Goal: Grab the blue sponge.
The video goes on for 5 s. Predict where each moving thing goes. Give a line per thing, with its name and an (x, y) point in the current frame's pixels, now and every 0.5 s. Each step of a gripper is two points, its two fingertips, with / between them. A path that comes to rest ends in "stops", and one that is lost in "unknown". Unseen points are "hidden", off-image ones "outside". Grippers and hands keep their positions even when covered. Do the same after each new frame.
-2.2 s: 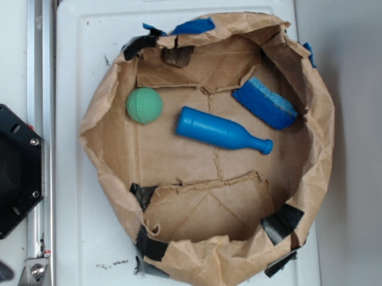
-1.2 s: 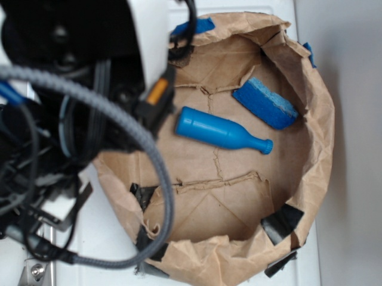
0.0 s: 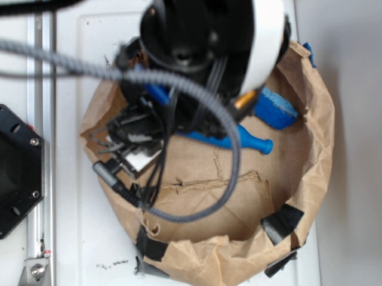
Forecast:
blue plastic bottle: (221, 131) (221, 131) (221, 131) (221, 131) (221, 131) (220, 132) (221, 132) (222, 132) (222, 129) (223, 122) (224, 116)
robot's right gripper: (205, 115)/(148, 168) (231, 106)/(182, 150) (232, 106)/(182, 149) (237, 100)/(191, 141) (244, 91)/(202, 126) (256, 93)/(215, 126) (263, 92)/(219, 127) (271, 88)/(226, 125) (284, 91)/(238, 127) (288, 101)/(243, 135) (285, 110)/(241, 142)

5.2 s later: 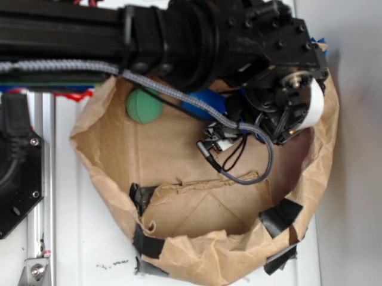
blue plastic bottle: (224, 113) (224, 115) (223, 116) (222, 118) (220, 120) (219, 123) (219, 123) (221, 121) (222, 119) (222, 117) (223, 115)
robot's right gripper: (279, 117)/(234, 146) (273, 122)/(226, 149) (289, 94)/(240, 127) (302, 80)/(255, 113) (295, 92)/(248, 122) (284, 109)/(236, 136) (270, 116)/(221, 140) (288, 106)/(238, 134) (301, 100)/(253, 130) (297, 99)/(250, 128) (283, 120)/(250, 136)

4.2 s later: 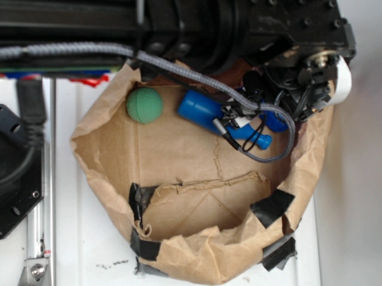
blue plastic bottle: (222, 119) (223, 116) (223, 114) (221, 112) (218, 109) (214, 106) (212, 105) (213, 105) (213, 105) (213, 104) (209, 107)
robot's right gripper: (301, 100)/(253, 129) (295, 104)/(249, 130) (275, 129)/(251, 140) (269, 134)/(256, 140) (269, 134)/(251, 141) (294, 103)/(252, 128) (295, 102)/(251, 132) (295, 105)/(254, 134) (288, 114)/(268, 127) (285, 115)/(271, 125) (265, 133)/(251, 140)

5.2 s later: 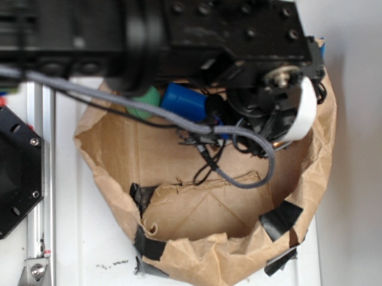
robot's right gripper: (253, 141)/(238, 148) (232, 146)/(217, 155) (249, 129)/(220, 148) (280, 129)/(234, 167) (292, 133)/(252, 175) (296, 129)/(258, 172) (256, 140)/(214, 177) (266, 135)/(225, 172) (290, 115)/(254, 158) (292, 112)/(261, 158) (288, 120)/(260, 167)

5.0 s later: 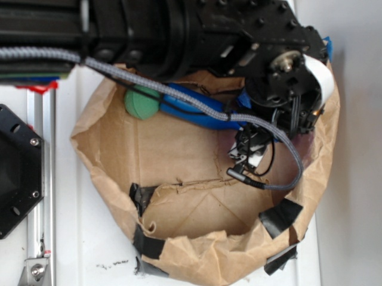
blue sponge: (264, 112) (263, 113) (263, 114) (262, 115) (261, 117) (257, 117) (249, 118) stops
blue plastic bottle: (206, 110) (206, 110) (206, 111) (206, 112) (205, 114) (202, 116) (200, 120) stops
robot's right gripper: (288, 120)/(260, 167) (281, 125)/(255, 173) (282, 110)/(259, 156) (283, 107)/(262, 153) (280, 114)/(267, 146) (278, 118)/(266, 144) (261, 127)/(250, 144) (238, 141)/(228, 154) (236, 139)/(226, 154) (255, 120)/(233, 155) (277, 109)/(238, 151)

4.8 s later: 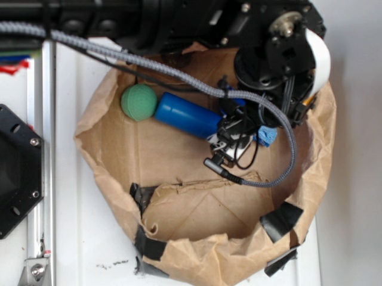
robot's right gripper: (274, 111)/(240, 156) (272, 110)/(226, 146) (273, 109)/(227, 146) (278, 110)/(248, 156) (265, 117)/(246, 166) (269, 119)/(250, 169) (276, 115)/(258, 166) (275, 117)/(265, 169) (275, 113)/(265, 164) (269, 110)/(259, 160) (266, 115)/(259, 157)

